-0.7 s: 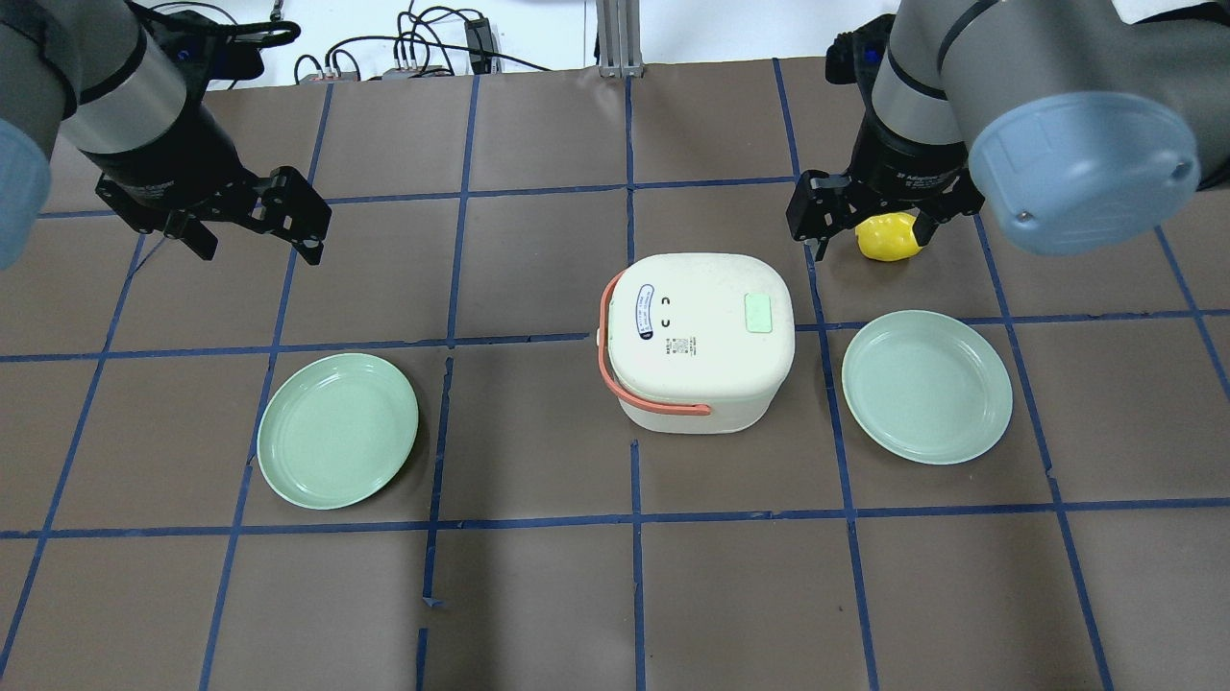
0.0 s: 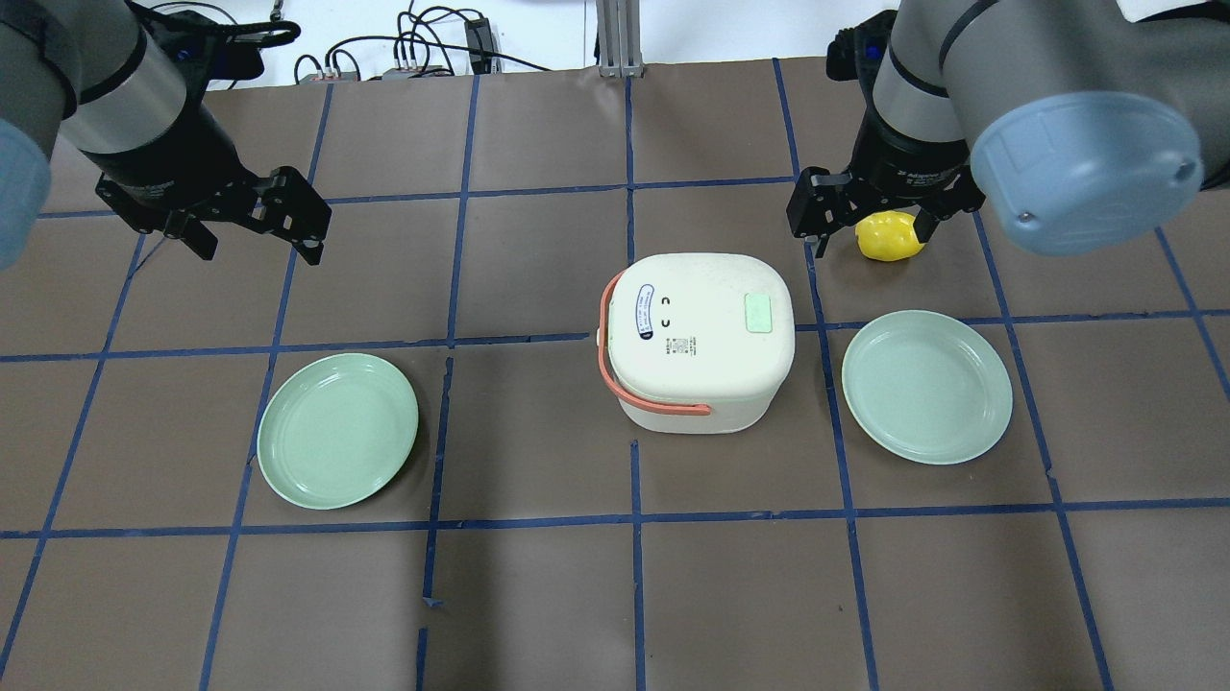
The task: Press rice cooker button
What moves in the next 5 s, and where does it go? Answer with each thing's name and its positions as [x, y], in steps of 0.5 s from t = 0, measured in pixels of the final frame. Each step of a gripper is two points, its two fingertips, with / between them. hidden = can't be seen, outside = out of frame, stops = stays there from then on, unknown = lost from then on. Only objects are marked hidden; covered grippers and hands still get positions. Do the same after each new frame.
robot's right gripper: [819, 248]/[913, 240] [819, 247]/[913, 239] [809, 241]/[906, 242] [782, 245]/[879, 248] [746, 246]/[835, 252] [760, 289]/[775, 290] [760, 309]/[764, 310] [756, 310]/[761, 310] [753, 306]/[758, 306] [752, 309]/[756, 309] [753, 297]/[762, 297]

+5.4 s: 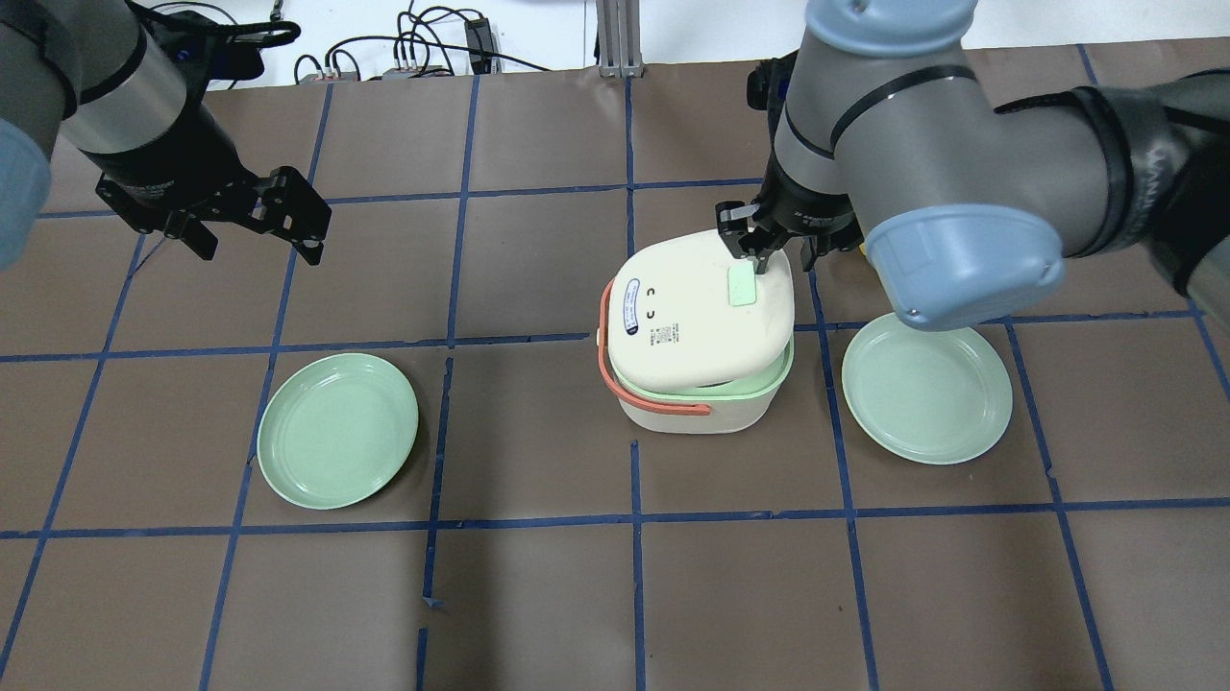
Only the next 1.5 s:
white rice cooker lid: [700, 309] [637, 278] [619, 274] [619, 274]
robot's right gripper: [762, 263]/[802, 263] [821, 219]/[918, 209] [849, 216]/[945, 205] [847, 234]/[940, 224]

